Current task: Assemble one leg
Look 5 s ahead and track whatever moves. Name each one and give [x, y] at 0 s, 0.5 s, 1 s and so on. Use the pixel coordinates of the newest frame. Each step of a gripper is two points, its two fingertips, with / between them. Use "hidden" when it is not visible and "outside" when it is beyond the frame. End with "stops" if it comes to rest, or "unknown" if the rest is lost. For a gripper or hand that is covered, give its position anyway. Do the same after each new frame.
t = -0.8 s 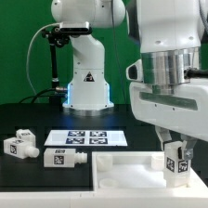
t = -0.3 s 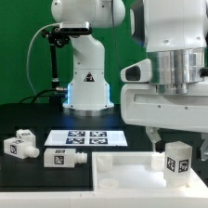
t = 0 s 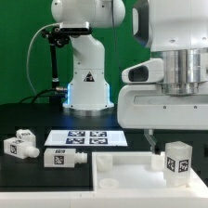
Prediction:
gripper: [162, 153]/[203, 155] [163, 158]/[200, 154] [172, 156]/[190, 156] [170, 154]/[187, 158] [170, 154]/[180, 160] [156, 154]/[193, 161] [157, 156]/[198, 156] [168, 157]/[187, 157] [168, 155]/[185, 158] [172, 155]/[179, 161] [170, 154]/[180, 161]

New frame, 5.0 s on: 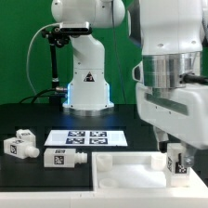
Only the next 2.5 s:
white table leg with tags: [178, 167] [178, 167] [177, 167] [173, 167] [169, 166] [169, 164]
white square tabletop: [140, 174] [140, 174] [139, 173] [137, 172] [134, 169] [134, 168]
gripper: [170, 154]/[180, 161] [160, 154]/[197, 161] [163, 156]/[203, 157] [167, 156]/[187, 158] [157, 156]/[175, 159] [161, 142]/[189, 146]

